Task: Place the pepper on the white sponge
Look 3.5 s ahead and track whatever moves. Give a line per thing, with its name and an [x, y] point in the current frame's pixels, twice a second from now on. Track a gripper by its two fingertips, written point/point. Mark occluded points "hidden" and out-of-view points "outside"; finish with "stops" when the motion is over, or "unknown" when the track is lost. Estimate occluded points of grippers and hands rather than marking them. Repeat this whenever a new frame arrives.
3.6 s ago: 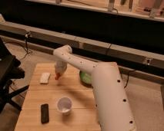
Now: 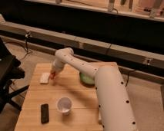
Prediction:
small red pepper: [52, 76] [52, 76] [51, 75] [46, 76] [42, 76] [40, 77] [43, 76] [47, 77]
robot's right gripper: [54, 76]/[53, 75] [56, 77]/[51, 75] [51, 75]/[50, 75] [47, 75]/[46, 75] [41, 76]/[40, 76] [45, 77]/[37, 75] [48, 77]/[35, 74] [49, 77]/[37, 74]

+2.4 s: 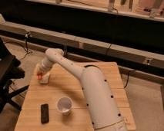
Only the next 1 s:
small red pepper: [39, 77] [42, 76] [47, 77]
robot's right gripper: [43, 77]/[37, 75] [48, 77]/[36, 74] [49, 77]/[37, 74]

